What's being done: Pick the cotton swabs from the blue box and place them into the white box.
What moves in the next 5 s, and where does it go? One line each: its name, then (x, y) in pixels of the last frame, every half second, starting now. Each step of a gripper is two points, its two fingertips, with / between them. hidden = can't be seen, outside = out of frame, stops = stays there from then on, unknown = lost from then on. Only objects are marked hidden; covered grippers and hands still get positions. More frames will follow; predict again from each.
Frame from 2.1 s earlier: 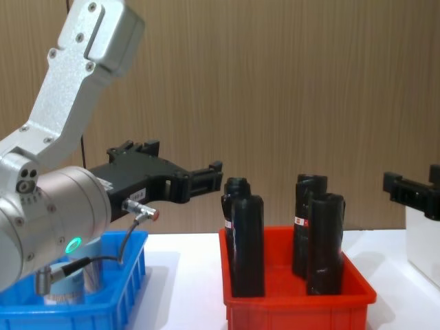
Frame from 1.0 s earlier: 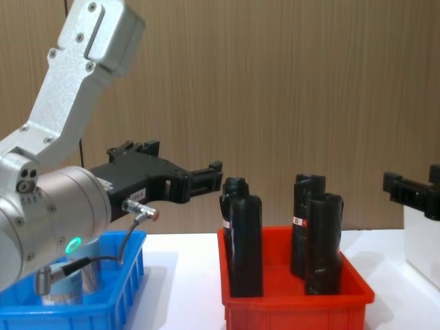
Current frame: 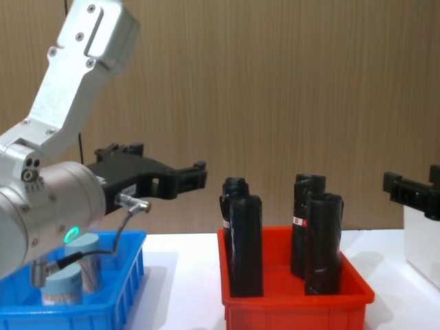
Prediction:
cotton swab jar with blue lid: (63, 296) (63, 296) (63, 296) (63, 296) (63, 296) (63, 296) (65, 296) (65, 296) (73, 265) (105, 216) (159, 183)
left gripper: (203, 175)/(138, 154) (153, 199)/(89, 187) (114, 227)/(52, 221) (96, 241)/(36, 239) (95, 259)/(33, 257) (95, 270)/(36, 268) (98, 278)/(43, 274) (87, 282)/(53, 276) (95, 251)/(60, 245) (125, 201)/(91, 195) (179, 166)/(150, 161)

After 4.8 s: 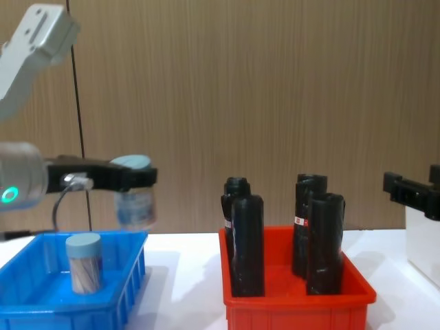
cotton swab jar with blue lid: (134, 192) (197, 171) (248, 157) (261, 154) (273, 151) stops
left gripper: (153, 177)/(122, 171) (218, 152)/(191, 147) (270, 137)/(248, 132) (285, 133)/(263, 128) (297, 129)/(276, 124) stops
right gripper: (388, 184)/(434, 175) (388, 184)/(434, 175) (384, 186)/(429, 177) (363, 193)/(407, 183) (339, 198)/(381, 187) (303, 192)/(348, 182) (284, 188)/(333, 176) (269, 187)/(318, 174) (263, 184)/(302, 174) (256, 180)/(287, 173) (250, 176)/(274, 172)

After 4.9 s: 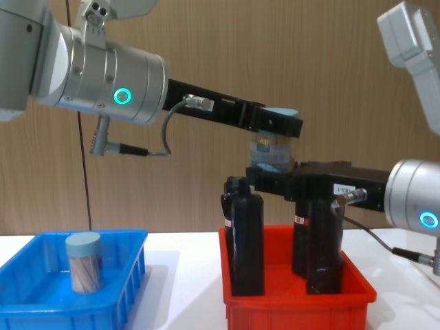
cotton swab jar with blue lid: (273, 150) (271, 145) (296, 154) (328, 165) (360, 177) hidden hidden hidden hidden hidden hidden
left gripper: (300, 129)/(278, 124) (304, 129)/(273, 123) (305, 129)/(269, 122) (305, 130)/(265, 121) (306, 130)/(261, 120) stops
right gripper: (250, 177)/(274, 173) (247, 172)/(272, 167) (271, 179)/(297, 175) (302, 190)/(328, 185) (333, 200)/(360, 196) outside outside outside outside outside outside

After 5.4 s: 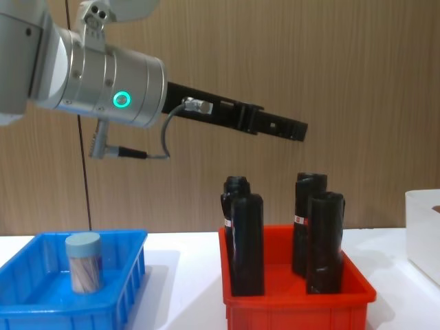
left gripper: (304, 132)/(259, 122) (283, 149)/(234, 133) (258, 164)/(203, 142) (236, 172)/(176, 148) (219, 176)/(155, 152) stops
right gripper: outside outside (411, 190)/(439, 186) (398, 188)/(439, 183) (379, 186)/(439, 180) (379, 186)/(439, 180) (380, 187)/(439, 181) (372, 194)/(430, 185) (347, 200)/(401, 193) (323, 202)/(372, 198) (309, 201)/(353, 196)

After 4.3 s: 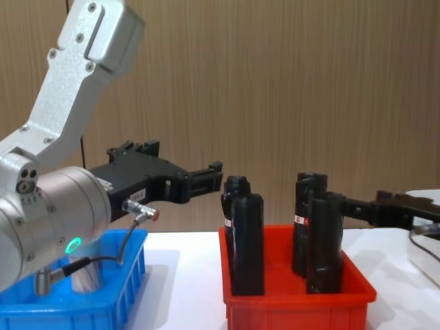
black garbage bag roll: (325, 250) (325, 250) (325, 250) (326, 236) (328, 219) (329, 203) (374, 158) (419, 117) hidden hidden hidden
right gripper: (329, 203)/(380, 199) (315, 202)/(361, 197) (301, 200)/(341, 195) (301, 187)/(336, 182) (303, 171)/(335, 167) (306, 154)/(333, 151) (351, 107)/(378, 103) (396, 63)/(423, 59) outside outside outside

